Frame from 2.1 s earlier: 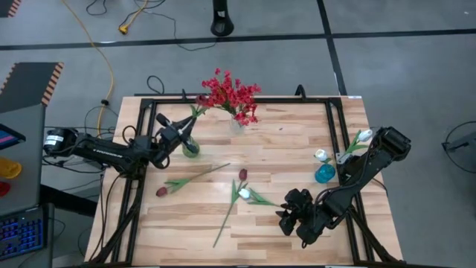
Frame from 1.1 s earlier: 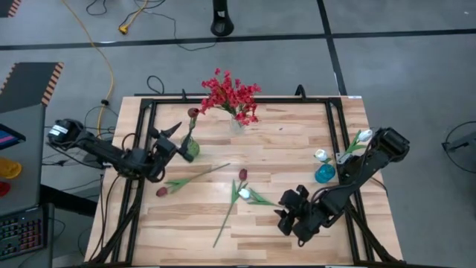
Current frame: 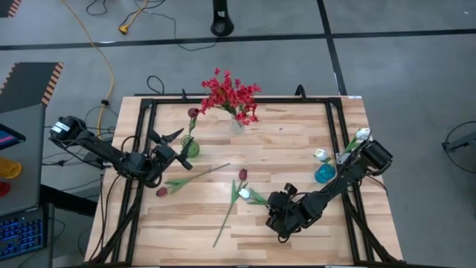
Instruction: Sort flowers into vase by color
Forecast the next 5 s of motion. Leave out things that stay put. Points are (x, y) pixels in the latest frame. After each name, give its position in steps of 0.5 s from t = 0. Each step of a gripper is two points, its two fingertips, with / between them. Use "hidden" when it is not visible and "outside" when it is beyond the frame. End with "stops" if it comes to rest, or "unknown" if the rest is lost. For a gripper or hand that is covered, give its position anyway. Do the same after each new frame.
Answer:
white tulip: (268, 203) (268, 203) (269, 205) (272, 208) (275, 212) (294, 204) (292, 195) (291, 186) (290, 182) (288, 180) (287, 179)
robot's left gripper: (185, 130)/(194, 137) (186, 130)/(194, 138) (186, 130)/(194, 138) (186, 130)/(194, 138) (186, 130)/(194, 138) (186, 130)/(194, 138) (199, 143)/(204, 153) (230, 166)/(233, 178) (269, 169)/(272, 182) (279, 168)/(282, 181) (281, 168)/(283, 178)
robot's right gripper: (266, 207)/(270, 200) (266, 206)/(270, 199) (267, 206)/(270, 201) (269, 205)/(269, 205) (272, 212)/(272, 212) (288, 199)/(288, 198) (293, 191)/(294, 190) (288, 181)/(288, 180) (287, 180)/(288, 179) (286, 179)/(287, 178) (284, 173)/(284, 172)

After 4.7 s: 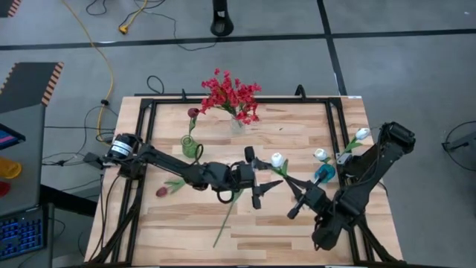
white tulip: (288, 179) (287, 179) (283, 175) (279, 177) (275, 179) (271, 181) (267, 180) (267, 182) (268, 182) (269, 181) (290, 183)
robot's left gripper: (280, 167)/(283, 180) (281, 170)/(282, 175) (282, 169)/(282, 172) (283, 171)/(283, 174) (283, 174)/(283, 174) (280, 179)/(280, 179) (275, 179)/(275, 179) (275, 179)/(275, 179) (275, 180)/(275, 180) (275, 180)/(275, 180) (274, 176)/(275, 184)
robot's right gripper: (285, 176)/(285, 175) (283, 173)/(284, 173) (283, 173)/(284, 172) (282, 172)/(282, 172) (279, 176)/(280, 174) (272, 184)/(277, 176) (271, 187)/(276, 180) (271, 186)/(275, 178) (272, 180)/(276, 175) (273, 177)/(274, 177) (289, 180)/(289, 179)

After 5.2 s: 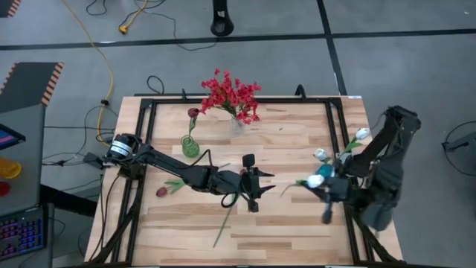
white tulip: (303, 184) (324, 186) (337, 184) (343, 183) (341, 181) (340, 180) (340, 180) (340, 179) (339, 179) (335, 179) (331, 179)
robot's right gripper: (302, 182)/(302, 181) (324, 186)/(324, 185) (336, 185)/(336, 185) (343, 184)/(342, 183) (341, 184)/(341, 183) (340, 182)/(340, 182) (340, 183)/(340, 182) (340, 182)/(340, 181) (339, 181)/(339, 180) (335, 182)/(335, 181) (331, 182)/(331, 181)

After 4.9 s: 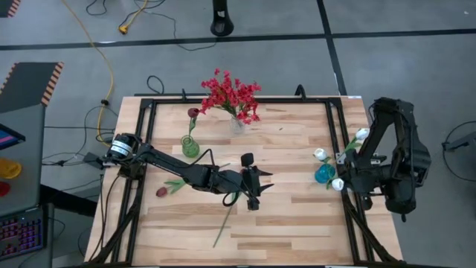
white tulip: (332, 179) (329, 179) (330, 179) (329, 179) (329, 178) (331, 182) (334, 186) (336, 186) (338, 185) (338, 185) (341, 187)
white tulip: (325, 161) (326, 159) (326, 159) (326, 159) (326, 159) (329, 155) (331, 153) (331, 156) stops
white tulip: (348, 150) (348, 150) (348, 150) (348, 150) (349, 150) (354, 152) stops
robot's right gripper: (332, 182)/(332, 182) (330, 182)/(330, 181) (331, 183)/(330, 182) (331, 184)/(330, 181) (329, 181)/(328, 179) (330, 183)/(330, 180) (334, 188)/(333, 181) (337, 188)/(336, 181) (338, 190)/(337, 183) (338, 191)/(337, 183) (345, 195)/(342, 183)

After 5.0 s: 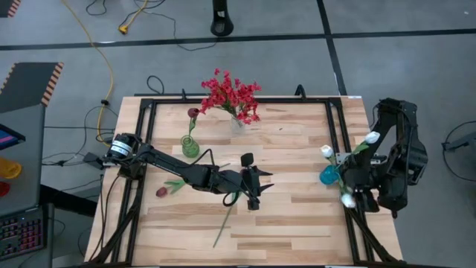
white tulip: (356, 153) (356, 153) (360, 156) (363, 159) (364, 160) (364, 161) (364, 161) (363, 160) stops
robot's right gripper: (345, 195)/(342, 183) (352, 196)/(349, 184) (351, 199)/(348, 187) (351, 202)/(347, 190) (351, 202)/(347, 190) (351, 202)/(347, 190) (351, 202)/(347, 190) (350, 202)/(348, 190) (349, 203)/(346, 191) (351, 206)/(344, 186) (353, 212)/(343, 190)

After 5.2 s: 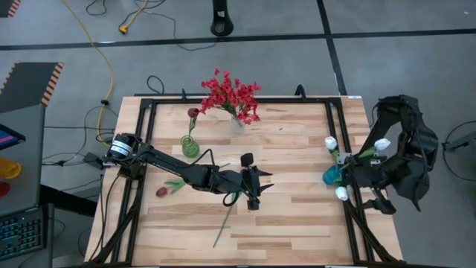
robot's right gripper: (354, 210)/(342, 188) (353, 198)/(340, 175) (341, 163)/(336, 138) (343, 158)/(338, 130) (321, 162)/(318, 134) (310, 129)/(313, 104) (296, 117)/(301, 94) (298, 111)/(305, 91) (303, 104)/(312, 87) (308, 97)/(319, 82) (315, 89)/(328, 76)

